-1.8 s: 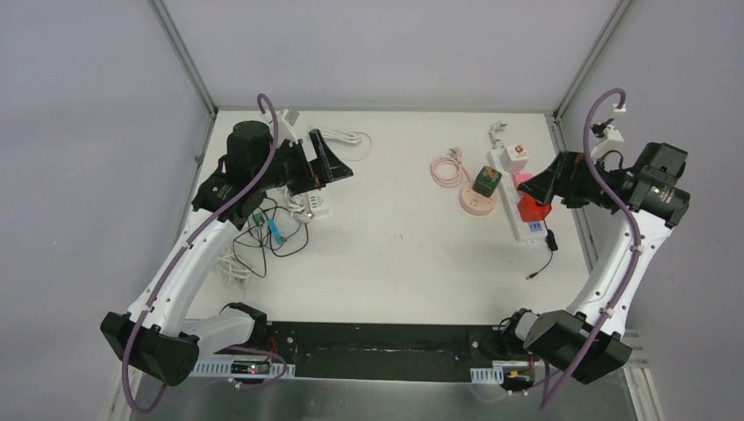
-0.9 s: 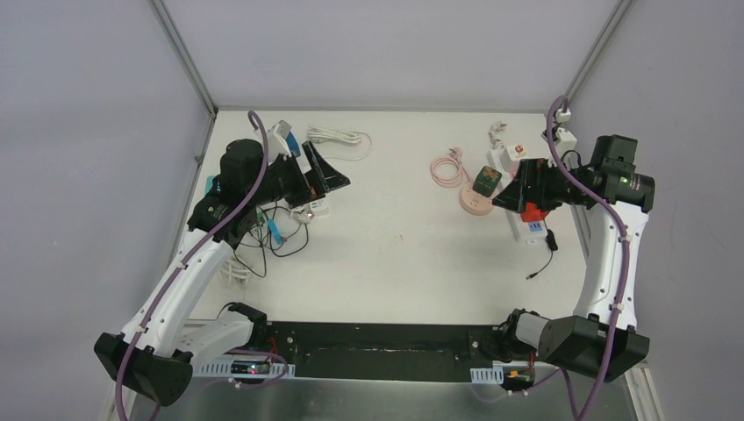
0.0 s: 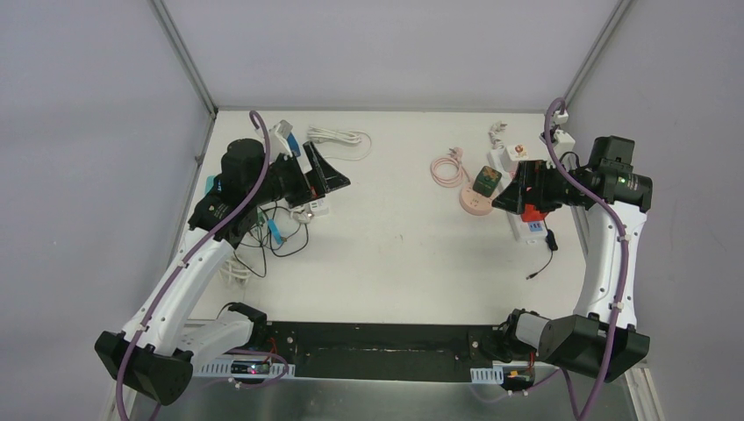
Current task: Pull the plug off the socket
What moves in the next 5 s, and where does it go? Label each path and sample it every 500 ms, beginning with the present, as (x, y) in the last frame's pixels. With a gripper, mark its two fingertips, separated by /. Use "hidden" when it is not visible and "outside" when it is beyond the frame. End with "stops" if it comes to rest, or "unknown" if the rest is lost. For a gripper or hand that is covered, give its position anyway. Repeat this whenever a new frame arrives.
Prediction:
dark green cube plug: (487, 180) (487, 180) (487, 180) (487, 180) (487, 180) (487, 180) (487, 180) (486, 182) (460, 197) (440, 204) (435, 204)
round pink socket with cord: (477, 198) (477, 198) (477, 198) (477, 198) (477, 198) (477, 198) (477, 198) (475, 199) (451, 216) (433, 224) (429, 223)
robot's left gripper: (326, 189)/(349, 178) (326, 188)/(350, 179) (319, 184)/(343, 177) (311, 176)/(335, 172) (309, 176)/(333, 174) (306, 177)/(331, 177) (306, 176)/(333, 177) (306, 177)/(333, 177) (325, 200)/(345, 193) (367, 235)/(391, 228) (394, 234)/(414, 226)
robot's right gripper: (493, 203)/(519, 199) (493, 202)/(519, 199) (492, 204)/(517, 201) (489, 205)/(514, 201) (479, 202)/(507, 196) (475, 169)/(507, 177) (473, 178)/(501, 189) (476, 179)/(494, 186) (452, 194)/(470, 200) (427, 203)/(445, 206) (424, 202)/(441, 205)

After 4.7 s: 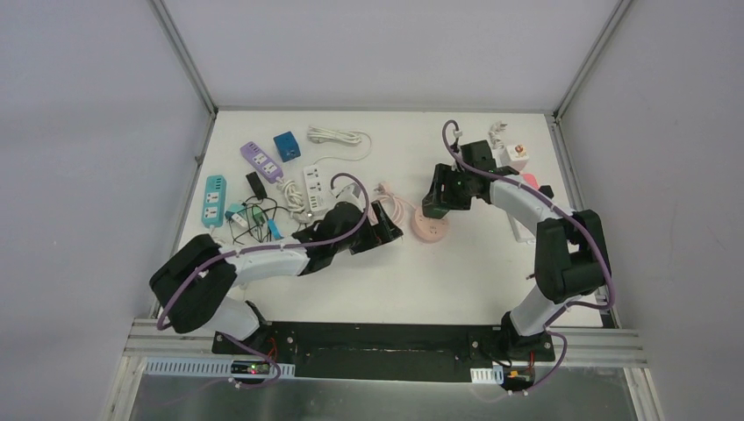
robot's left gripper: (377, 238)/(401, 230) (405, 228)/(423, 219) (423, 224)/(425, 222) (420, 227)/(425, 224) (418, 228)/(423, 225) (416, 230)/(421, 227) (415, 231)/(420, 228) (416, 233)/(421, 230) (416, 231)/(421, 228) (399, 234)/(416, 228) (378, 213)/(401, 219)

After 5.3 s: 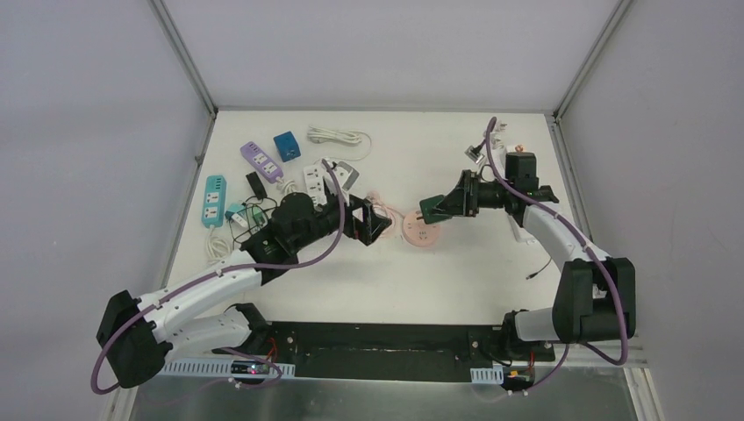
dark green cube plug: (435, 209) (424, 217) (420, 218) (420, 217) (399, 229) hidden hidden hidden (294, 250) stops
robot's left gripper: (366, 199)/(391, 219) (393, 206)/(407, 237) (410, 206)/(421, 240) (410, 212)/(418, 231) (399, 225)/(409, 242) (342, 236)/(360, 244) (296, 251)/(316, 249) (284, 257)/(304, 253) (278, 259)/(308, 251) (287, 251)/(321, 244) (330, 225)/(356, 220)
robot's right gripper: (430, 211)/(434, 211) (416, 221)/(418, 223) (411, 222)/(413, 225) (409, 219)/(411, 224) (409, 218)/(412, 224) (425, 218)/(434, 218) (432, 215)/(441, 215) (432, 215)/(442, 214) (433, 214)/(443, 213) stops

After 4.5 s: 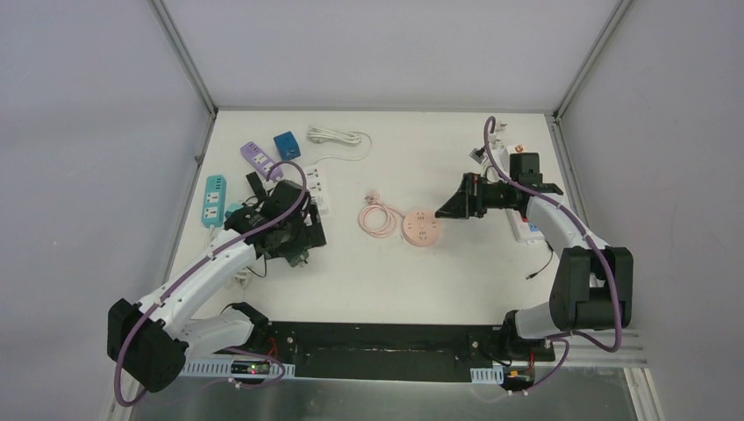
round pink socket with cord: (422, 228) (422, 228) (422, 228) (421, 226) (411, 218) (397, 200) (383, 182) (373, 170) stops
robot's left gripper: (288, 249)/(322, 243) (332, 223)/(357, 219) (354, 219)/(369, 218) (364, 217)/(367, 217) (350, 194)/(351, 194) (320, 158)/(321, 158) (303, 148)/(328, 149) (288, 178)/(320, 176) (302, 201)/(330, 195) (312, 198)/(338, 190) (316, 201)/(339, 189)
robot's right gripper: (436, 213)/(446, 212) (438, 218)/(449, 214) (440, 217)/(452, 213) (442, 216)/(454, 212) (442, 217)/(454, 213) (445, 217)/(458, 214) (463, 213)/(482, 200) (502, 184)/(531, 175) (511, 160)/(541, 156) (505, 152)/(534, 149) (504, 154)/(531, 152)

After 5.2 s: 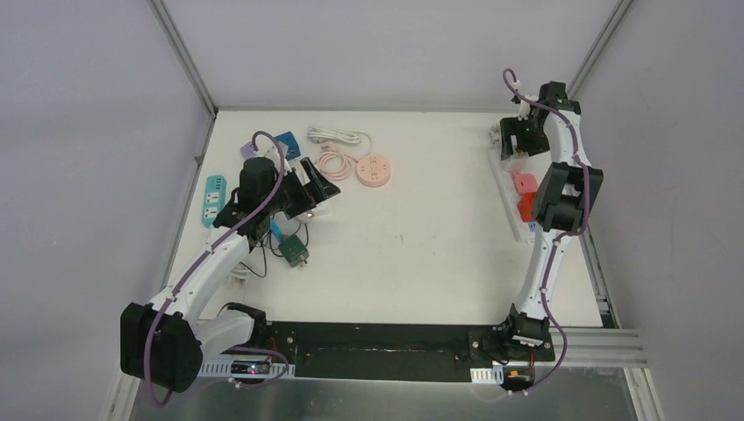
long white power strip: (517, 195) (491, 218) (465, 242) (443, 257) (437, 259) stops
white cube plug: (515, 157) (477, 185) (439, 213) (410, 239) (403, 247) stops
pink square plug: (524, 184) (495, 206) (467, 228) (441, 243) (435, 245) stops
red cube plug with black adapter: (534, 207) (515, 223) (497, 239) (476, 245) (470, 245) stops
robot's left gripper: (316, 200)/(339, 187) (316, 200)/(339, 189) (313, 206)/(335, 197) (311, 208)/(333, 202) (309, 214)/(330, 211) (327, 217)/(350, 218) (368, 217)/(387, 242) (398, 220)/(405, 252) (406, 226)/(411, 257) (410, 237)/(412, 256) (410, 238)/(413, 257)
robot's right gripper: (503, 158)/(527, 155) (498, 164)/(514, 159) (430, 215)/(438, 202) (409, 250)/(408, 232) (405, 262)/(406, 232) (419, 241)/(424, 217) (429, 234)/(436, 220) (432, 230)/(439, 220) (434, 227)/(437, 223) (428, 236)/(430, 234) (428, 247)/(429, 246)

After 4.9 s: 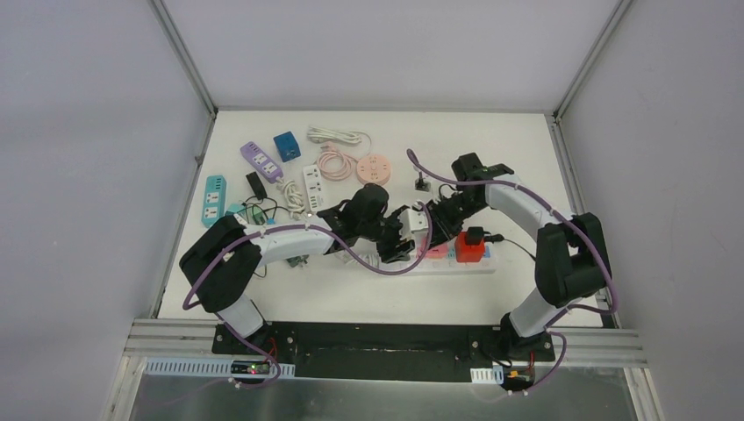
white cube plug: (403, 247) (406, 248) (405, 248) (407, 250) (407, 249) (407, 248) (408, 249) (405, 245) (406, 246) (404, 237) (395, 231)
robot's left gripper: (410, 238)/(413, 256) (410, 237)/(413, 256) (411, 236)/(416, 254) (409, 236)/(414, 255) (409, 236)/(414, 256) (409, 236)/(415, 255) (408, 235)/(414, 253) (408, 235)/(413, 254) (408, 236)/(413, 255) (405, 229)/(413, 245) (397, 221)/(410, 233)

